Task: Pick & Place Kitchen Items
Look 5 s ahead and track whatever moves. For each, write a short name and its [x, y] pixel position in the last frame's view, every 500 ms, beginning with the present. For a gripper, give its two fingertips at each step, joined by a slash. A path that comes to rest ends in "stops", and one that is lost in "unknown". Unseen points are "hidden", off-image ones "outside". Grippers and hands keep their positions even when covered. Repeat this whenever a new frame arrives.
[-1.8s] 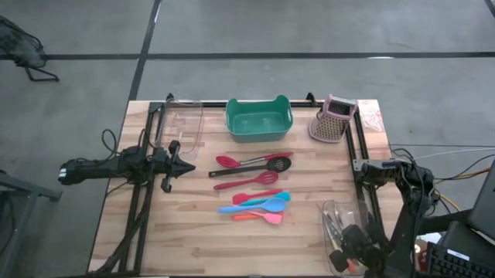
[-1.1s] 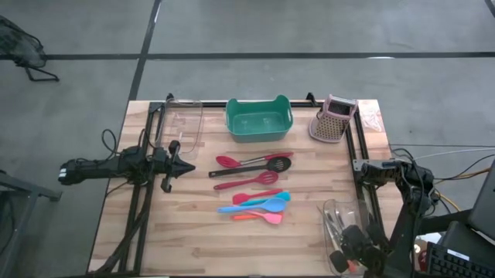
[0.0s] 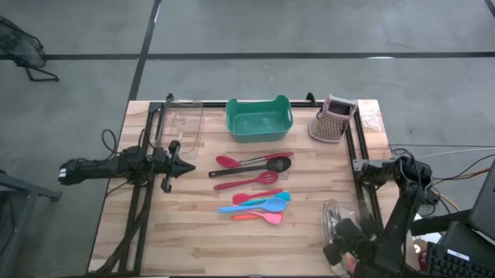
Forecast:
robot's left gripper: [196, 168]/[195, 169] [196, 168]/[195, 169] [196, 168]/[195, 169] [196, 168]/[195, 169] [196, 168]/[195, 169] [196, 168]/[195, 169] [196, 168]/[195, 169] [196, 168]/[195, 169] [196, 168]/[195, 169] [195, 167]/[195, 167] [186, 156]/[185, 157]
robot's right gripper: [333, 235]/[337, 231] [299, 205]/[300, 205] [268, 195]/[268, 195] [251, 184]/[251, 184] [268, 169]/[268, 169] [288, 159]/[288, 159] [303, 159]/[303, 159] [307, 168]/[307, 168] stops

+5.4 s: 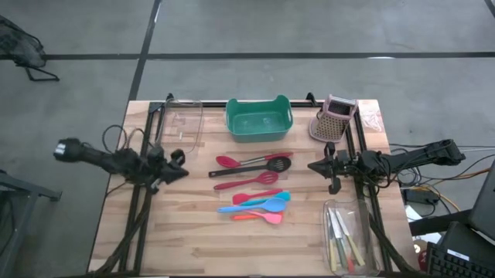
blue spoon: [255, 206] [255, 206] [255, 206] [255, 206] [255, 206] [255, 206] [255, 207] [247, 192] [219, 151] [192, 129] [186, 129]
robot's left gripper: [191, 175]/[191, 175] [203, 195]/[203, 196] [227, 199]/[227, 208] [232, 204]/[232, 217] [231, 205]/[231, 217] [231, 207]/[231, 216] [231, 209]/[231, 213] [225, 200]/[225, 205] [197, 163]/[200, 166] [177, 146]/[182, 149] [173, 146]/[177, 149]

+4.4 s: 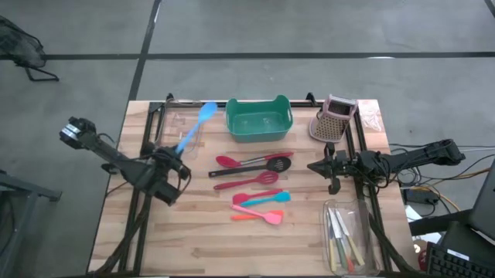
blue spoon: [193, 129] [187, 129] [183, 130] [182, 131] [181, 134] [183, 134] [183, 134] [183, 133] [180, 131] stops
robot's left gripper: [179, 146]/[184, 150] [173, 146]/[177, 148] [172, 148]/[179, 151] [174, 149]/[180, 153] [176, 149]/[184, 154] [180, 146]/[187, 151] [180, 151]/[182, 153] [178, 147]/[178, 147] [176, 150]/[176, 150] [188, 149]/[188, 149] [224, 172]/[225, 176]

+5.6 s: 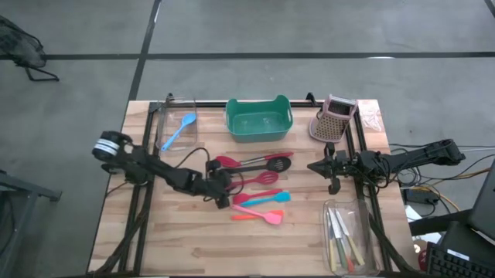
red slotted spoon: [250, 181] [250, 181] [250, 181] [242, 168] [210, 130] [191, 112] [186, 115] [183, 119] stops
robot's left gripper: [235, 178]/[237, 187] [235, 179]/[237, 187] [237, 183]/[237, 186] [227, 175]/[228, 179] [191, 134]/[194, 137] [180, 124]/[184, 126] [176, 129]/[180, 131] [174, 129]/[180, 131] [184, 128]/[189, 130] [214, 150]/[216, 155] [234, 163]/[235, 169]

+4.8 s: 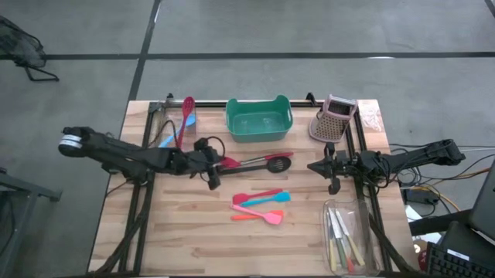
black slotted spoon: [254, 168] [254, 168] [253, 167] [252, 165] [251, 165] [250, 164] [249, 163] [244, 161] [227, 141] [191, 103] [178, 106]
robot's left gripper: [227, 158]/[229, 163] [244, 168]/[245, 173] [247, 169]/[248, 174] [244, 167]/[246, 172] [241, 162]/[242, 167] [242, 163]/[243, 168] [242, 161]/[242, 162] [238, 163]/[238, 164] [212, 141]/[213, 142] [184, 110]/[185, 111] [174, 113]/[175, 114]

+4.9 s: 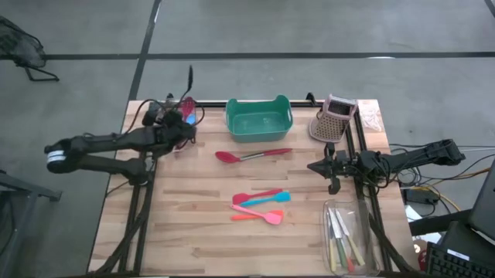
black slotted spoon: [178, 104] [180, 111] [180, 113] [180, 114] [185, 118] [189, 122] stops
robot's left gripper: [174, 112]/[176, 113] [181, 119]/[182, 119] [180, 121]/[182, 121] [180, 122]/[182, 122] [177, 122]/[182, 123] [184, 120]/[189, 122] [217, 145]/[219, 149] [222, 153]/[223, 158] [226, 156]/[227, 165] [223, 154]/[224, 162] [225, 164]/[225, 165]

